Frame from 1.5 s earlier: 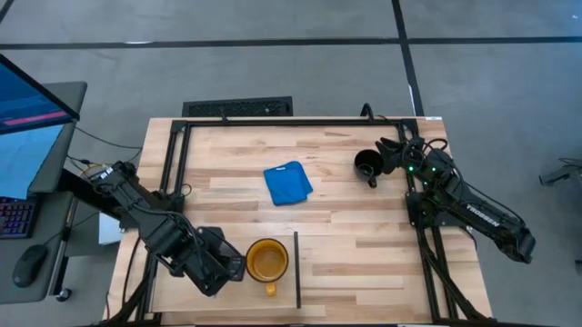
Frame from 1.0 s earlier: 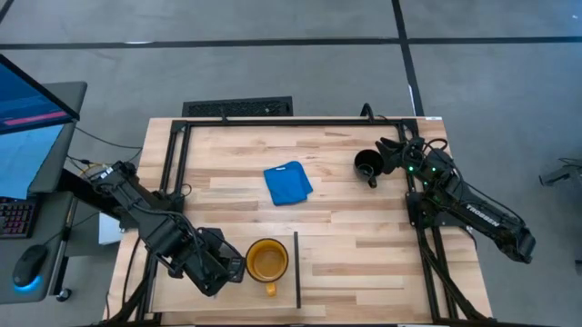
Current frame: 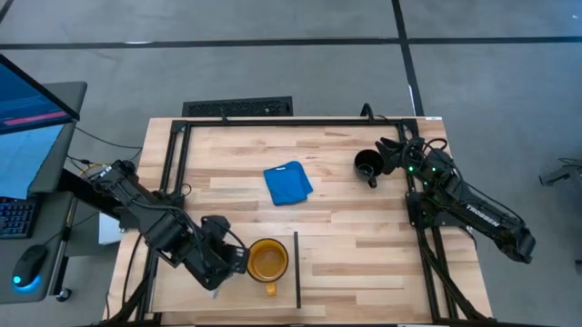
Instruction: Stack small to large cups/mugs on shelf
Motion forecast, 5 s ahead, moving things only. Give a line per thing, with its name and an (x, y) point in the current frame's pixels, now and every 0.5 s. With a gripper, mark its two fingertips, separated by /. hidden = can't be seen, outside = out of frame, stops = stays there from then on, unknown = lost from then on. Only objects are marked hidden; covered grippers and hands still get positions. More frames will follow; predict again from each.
robot's left gripper: (230, 258)/(235, 260) (238, 208)/(243, 212) (233, 194)/(237, 200) (208, 187)/(211, 193) (202, 176)/(204, 181) (207, 179)/(209, 184) (211, 167)/(214, 171) (215, 158)/(217, 162) (213, 157)/(215, 161) (216, 159)/(218, 163) (210, 151)/(213, 154)
robot's right gripper: (375, 142)/(381, 138) (375, 142)/(380, 138) (378, 139)/(380, 135) (375, 146)/(376, 141) (363, 149)/(366, 145) (356, 146)/(360, 143) (353, 147)/(357, 144) (350, 154)/(354, 150) stops

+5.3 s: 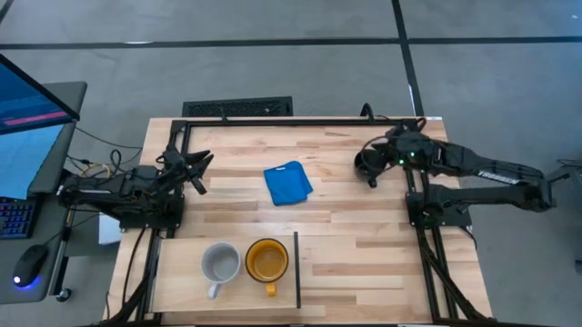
black mug: (368, 166) (368, 166) (368, 166) (368, 166) (368, 166) (365, 168) (353, 165) (332, 163) (307, 163) (283, 171) (274, 174)
blue cloth: (287, 183) (287, 183) (287, 183) (287, 183) (287, 183) (287, 183) (287, 183) (287, 183) (287, 183) (268, 194) (262, 197)
robot's right gripper: (362, 151)/(370, 145) (374, 145)/(384, 143) (370, 152)/(379, 146) (369, 155)/(375, 147) (369, 159)/(374, 150) (367, 157)/(368, 154) (360, 153)/(361, 152) (346, 159)/(346, 159) (314, 153)/(315, 152) (285, 160)/(285, 159) (278, 166)/(278, 165)

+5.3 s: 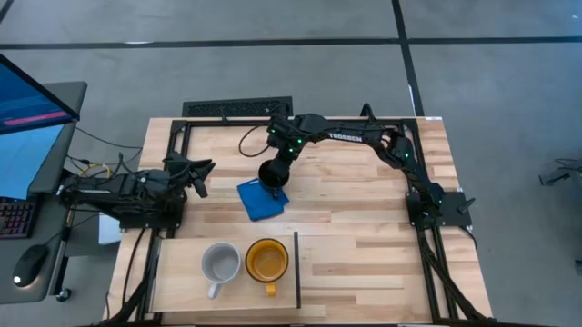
robot's right gripper: (278, 165)/(278, 164) (278, 165)/(279, 163) (279, 165)/(280, 163) (280, 165)/(281, 163) (280, 166)/(281, 163) (279, 168)/(283, 161) (278, 169)/(283, 161) (270, 158)/(274, 150) (277, 157)/(281, 149) (277, 133)/(281, 123) (289, 124)/(294, 114)

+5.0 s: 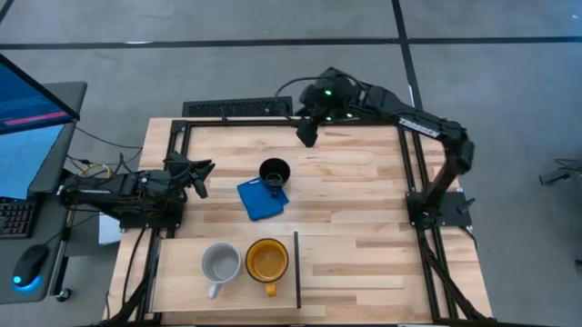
robot's left gripper: (212, 161)/(215, 163) (211, 160)/(214, 163) (211, 160)/(214, 163) (211, 159)/(214, 162) (206, 154)/(210, 157) (206, 154)/(210, 157) (215, 160)/(217, 163) (224, 159)/(226, 163) (243, 150)/(248, 159) (254, 148)/(258, 157) (261, 145)/(266, 151)
robot's right gripper: (289, 124)/(294, 114) (316, 133)/(320, 124) (342, 145)/(347, 136) (354, 153)/(358, 144) (363, 156)/(366, 148) (366, 159)/(370, 151) stops

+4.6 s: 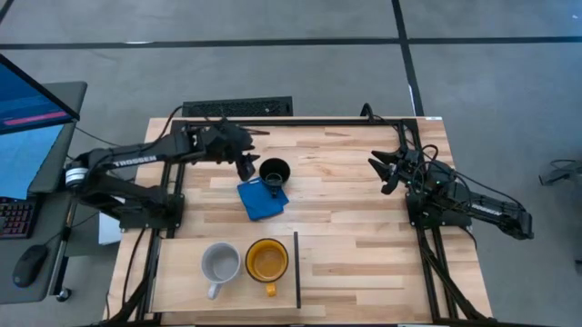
robot's left gripper: (255, 147)/(259, 155) (263, 148)/(267, 154) (264, 156)/(268, 162) (263, 155)/(267, 161) (259, 159)/(265, 164) (259, 161)/(265, 165) (259, 159)/(266, 163) (261, 168)/(266, 172) (261, 164)/(267, 169) stops

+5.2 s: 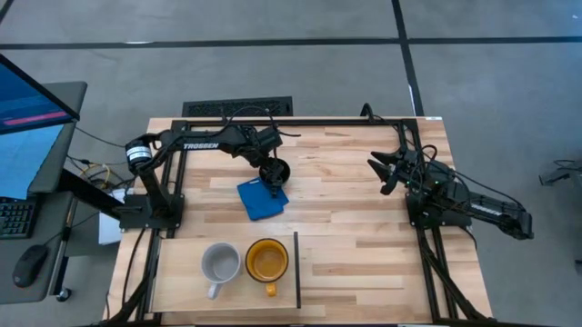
black mug: (275, 174) (276, 174) (276, 174) (276, 174) (276, 174) (276, 174) (276, 174) (276, 174) (266, 172) (243, 174) (220, 177)
robot's left gripper: (264, 162)/(270, 166) (266, 164)/(267, 165) (266, 165)/(267, 166) (266, 165)/(267, 166) (266, 163)/(268, 165) (266, 163)/(268, 164) (267, 164)/(267, 164) (267, 164)/(267, 164) (258, 160)/(259, 160) (251, 146)/(251, 147) (216, 149)/(216, 150)

